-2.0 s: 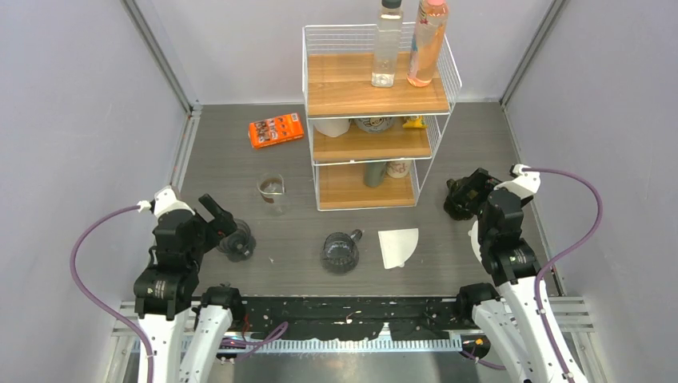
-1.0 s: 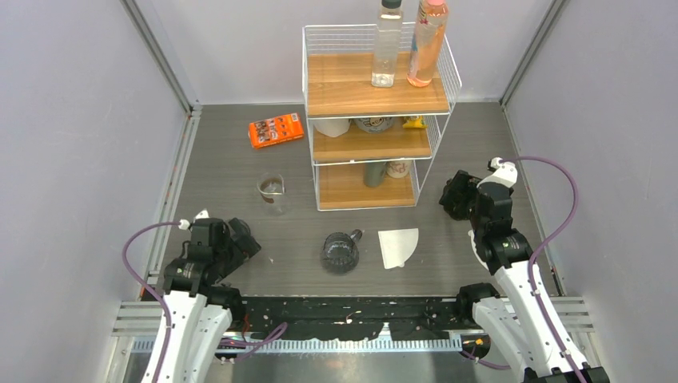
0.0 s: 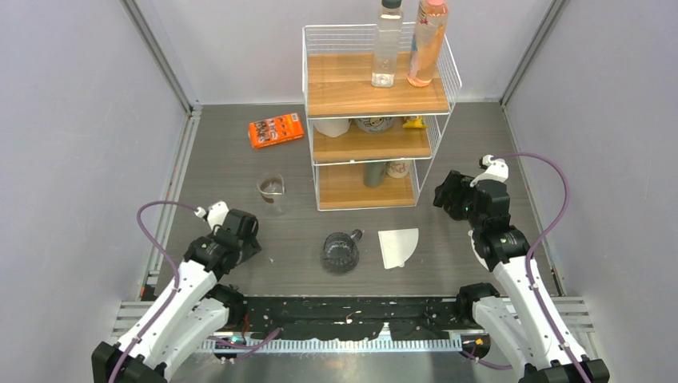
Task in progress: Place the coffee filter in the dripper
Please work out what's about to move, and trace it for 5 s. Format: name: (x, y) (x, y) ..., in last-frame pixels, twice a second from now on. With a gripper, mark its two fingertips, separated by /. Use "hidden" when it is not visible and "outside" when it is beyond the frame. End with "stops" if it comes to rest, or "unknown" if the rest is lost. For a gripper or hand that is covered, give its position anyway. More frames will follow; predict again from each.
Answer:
smoky transparent coffee dripper: (236, 241) (236, 239) (235, 236) (225, 209) (241, 162) (265, 158) (266, 167) stops
robot's left gripper: (235, 256)/(252, 246) (239, 248)/(247, 244) (238, 244)/(242, 242) (224, 227)/(228, 224) (241, 186)/(246, 185) (260, 180)/(265, 180) (263, 186)/(267, 186) (262, 192)/(266, 192) (263, 191)/(267, 190) (258, 190)/(273, 189) (247, 188)/(282, 186)

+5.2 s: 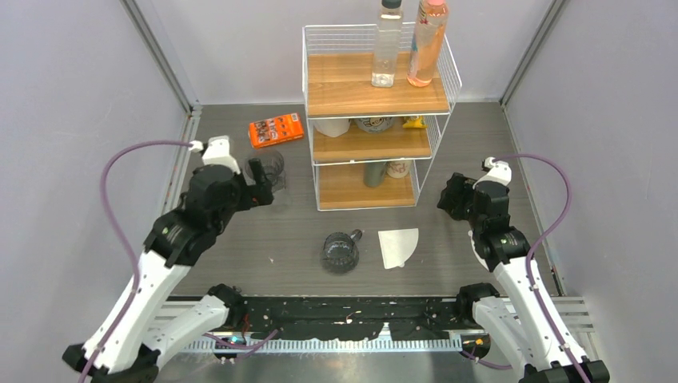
white paper coffee filter: (397, 246) (397, 246) (397, 246) (397, 246) (397, 246) (399, 246) (401, 244) (404, 233) (380, 240) (367, 241) (366, 236)
robot's left gripper: (235, 187)/(270, 182) (234, 187)/(267, 182) (235, 192)/(267, 188) (235, 196)/(267, 193) (231, 196)/(264, 191) (225, 196)/(258, 189) (225, 196)/(258, 189) (251, 200)/(281, 201) (320, 220)/(335, 234) (352, 231)/(358, 242) (361, 233)/(363, 238)
robot's right gripper: (445, 192)/(475, 201) (455, 201)/(484, 215) (433, 216)/(461, 227) (401, 231)/(432, 238) (397, 236)/(423, 243) (400, 238)/(418, 242) (405, 237)/(411, 239) (404, 223)/(409, 224) (375, 235)/(379, 232) (365, 230)/(368, 226) (363, 225)/(366, 221)

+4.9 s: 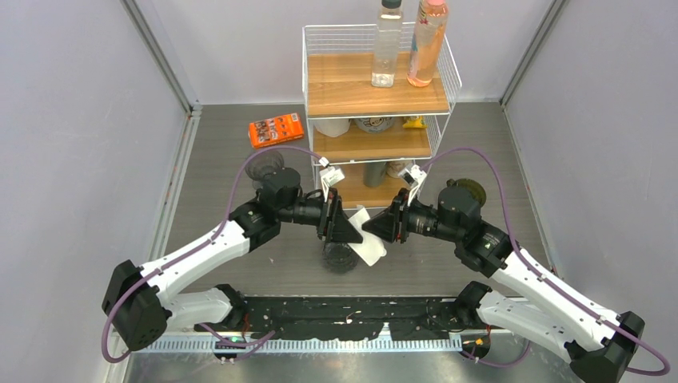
white paper coffee filter: (367, 237) (360, 229) (353, 221) (347, 217) (346, 217) (345, 219) stops
robot's left gripper: (360, 234)/(363, 239) (363, 235)/(363, 235) (352, 230)/(353, 230) (344, 225)/(344, 225) stops
robot's right gripper: (363, 226)/(366, 222) (362, 223)/(368, 217) (380, 217)/(401, 205) (374, 236)/(392, 225) (363, 232)/(380, 223) stops

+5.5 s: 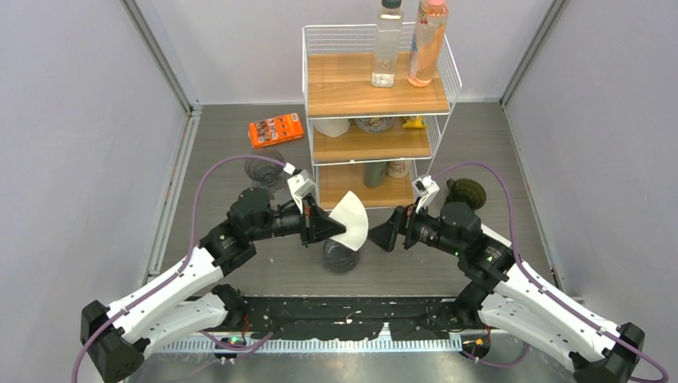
white paper coffee filter: (350, 222) (351, 225) (353, 233) (354, 235) (353, 238) (353, 238) (351, 228) (364, 212) (373, 212) stops
robot's left gripper: (345, 227)/(345, 227) (346, 229)/(347, 229) (349, 235)/(349, 235) (350, 239)/(350, 239) (349, 241)/(349, 241) (348, 244)/(348, 245) (342, 224)/(348, 251) (321, 201)/(341, 221) (349, 207)/(374, 224) (346, 205)/(375, 219) (337, 200)/(368, 212)
robot's right gripper: (365, 233)/(384, 224) (361, 235)/(376, 224) (355, 233)/(368, 219) (352, 234)/(358, 222) (354, 237)/(357, 227) (356, 241)/(356, 239) (357, 232)/(357, 231) (369, 215)/(370, 215) stops

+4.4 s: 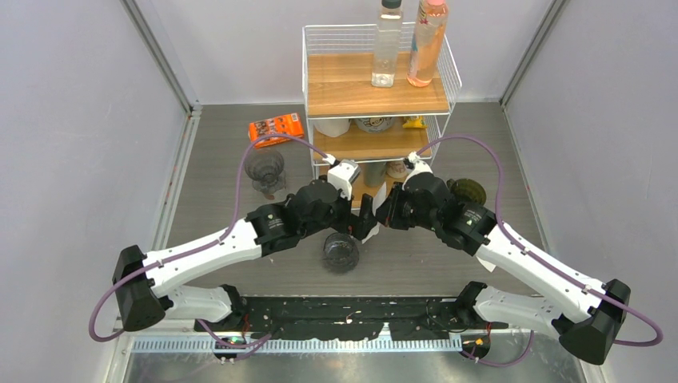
white paper coffee filter: (375, 212) (374, 211) (373, 211) (372, 211) (372, 211) (372, 212) (372, 212) (373, 205) (374, 208) (371, 209) (361, 210)
robot's left gripper: (347, 206)/(376, 220) (337, 201)/(368, 213) (342, 199)/(372, 210) (345, 201)/(370, 210) (342, 197)/(367, 205) (342, 197)/(366, 205) (352, 205)/(368, 212) (356, 207)/(359, 208) (351, 204)/(354, 205) stops
robot's right gripper: (374, 215)/(375, 215) (374, 216)/(375, 216) (374, 215)/(375, 215) (374, 215)/(375, 215) (373, 215)/(374, 215) (374, 215)/(375, 215) (373, 214)/(374, 214) (379, 214)/(379, 214) (384, 217)/(385, 217) (383, 216)/(384, 216) (372, 209)/(394, 205)

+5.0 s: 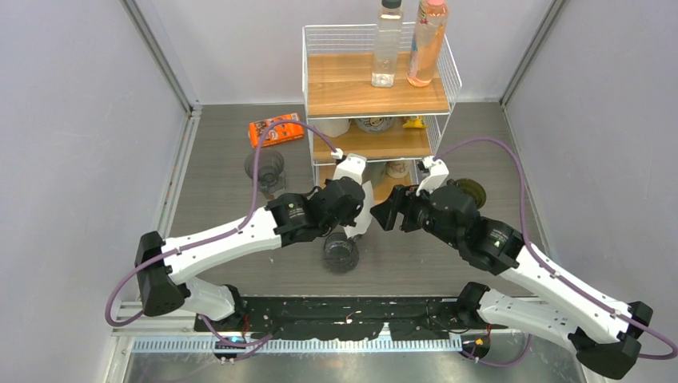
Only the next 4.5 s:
white paper coffee filter: (360, 210) (322, 201) (270, 179) (264, 158) (267, 157) stops
robot's left gripper: (351, 204)/(352, 204) (315, 196)/(316, 197) (258, 178)/(259, 178) (253, 158)/(254, 158) (259, 160)/(260, 160) (261, 162)/(262, 162) (256, 161)/(263, 162) (244, 155)/(264, 154) (265, 136)/(276, 135) (265, 150)/(271, 149)
robot's right gripper: (372, 209)/(396, 205) (388, 209)/(418, 205) (393, 215)/(424, 209) stops

